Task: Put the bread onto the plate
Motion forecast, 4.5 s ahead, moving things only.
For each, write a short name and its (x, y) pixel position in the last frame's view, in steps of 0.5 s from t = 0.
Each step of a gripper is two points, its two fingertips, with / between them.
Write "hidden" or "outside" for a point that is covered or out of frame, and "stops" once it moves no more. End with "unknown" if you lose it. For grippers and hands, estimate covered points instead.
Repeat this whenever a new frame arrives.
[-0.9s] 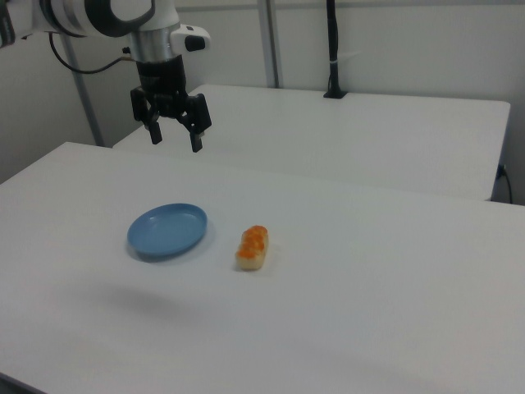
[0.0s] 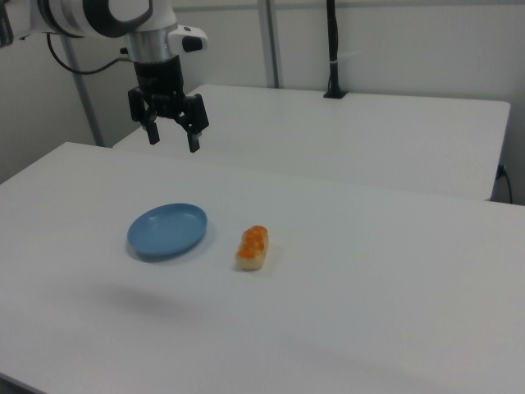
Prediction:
orange-topped bread roll: (253, 247) (253, 247) (253, 247) (253, 247) (254, 247) (235, 225) (196, 214) (166, 216) (169, 221) (171, 227)
black robot gripper: (154, 144)/(194, 151) (184, 166)/(223, 172) (213, 189)/(252, 193) (235, 213)/(271, 217) (238, 242)/(267, 248) (220, 226)/(245, 233) (181, 213)/(205, 221) (151, 206)/(177, 213) (151, 182)/(180, 189) (151, 159)/(184, 166)

